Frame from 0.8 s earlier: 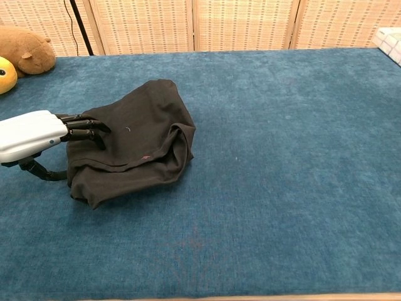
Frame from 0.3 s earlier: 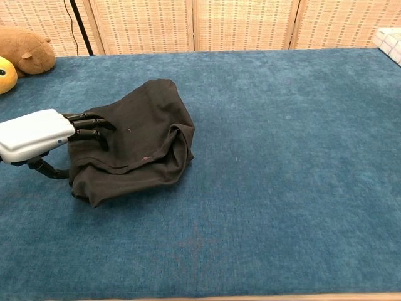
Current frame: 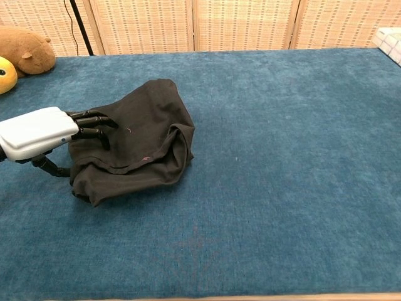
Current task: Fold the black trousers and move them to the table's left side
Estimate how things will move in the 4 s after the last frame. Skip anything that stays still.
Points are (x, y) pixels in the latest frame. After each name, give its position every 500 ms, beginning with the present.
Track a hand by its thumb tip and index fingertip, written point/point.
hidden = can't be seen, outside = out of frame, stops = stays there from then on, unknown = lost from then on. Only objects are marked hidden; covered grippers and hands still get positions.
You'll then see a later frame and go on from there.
black trousers: (133, 144) (132, 145) (132, 136) (81, 97) (29, 105) (7, 128) (4, 147) (3, 161) (3, 161)
left robot hand: (78, 172)/(108, 150) (81, 164)/(103, 150) (80, 144)/(101, 130) (31, 81)/(48, 70) outside outside outside outside outside

